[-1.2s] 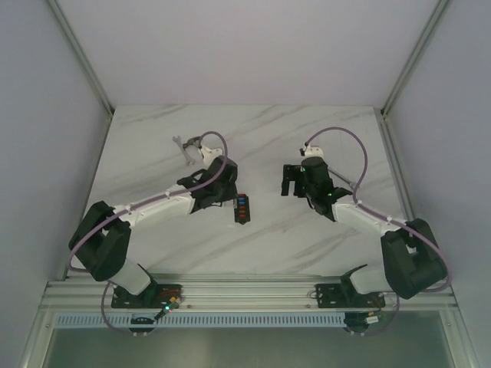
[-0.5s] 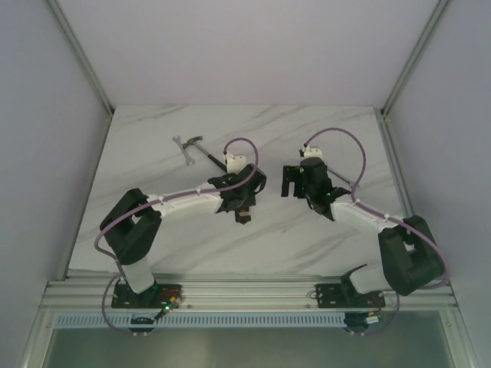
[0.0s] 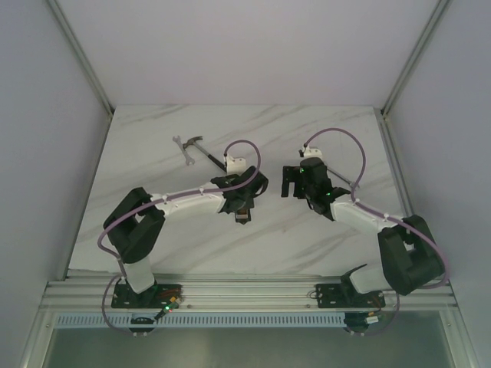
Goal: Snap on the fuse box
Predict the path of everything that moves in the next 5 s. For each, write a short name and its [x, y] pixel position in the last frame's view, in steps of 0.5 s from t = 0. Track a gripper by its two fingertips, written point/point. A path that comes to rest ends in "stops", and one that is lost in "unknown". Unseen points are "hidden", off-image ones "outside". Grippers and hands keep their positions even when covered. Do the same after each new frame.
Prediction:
left gripper: [251, 205]/[236, 205] [252, 206]/[236, 206] [248, 200]/[235, 204] [243, 199]/[235, 205] [241, 199]/[236, 205] [239, 200]/[236, 205] [240, 197]/[236, 202] [240, 194]/[236, 199] [239, 197]/[233, 204] [195, 173]/[205, 191] [152, 168]/[132, 192]
right gripper: [284, 197]/[298, 198] [282, 199]/[296, 199] [265, 193]/[276, 200] [251, 200]/[256, 206] [250, 201]/[254, 206] [249, 201]/[252, 206] [246, 197]/[251, 201] [242, 193]/[248, 197] [249, 187]/[257, 193] [288, 182]/[322, 183] [321, 190]/[361, 198]

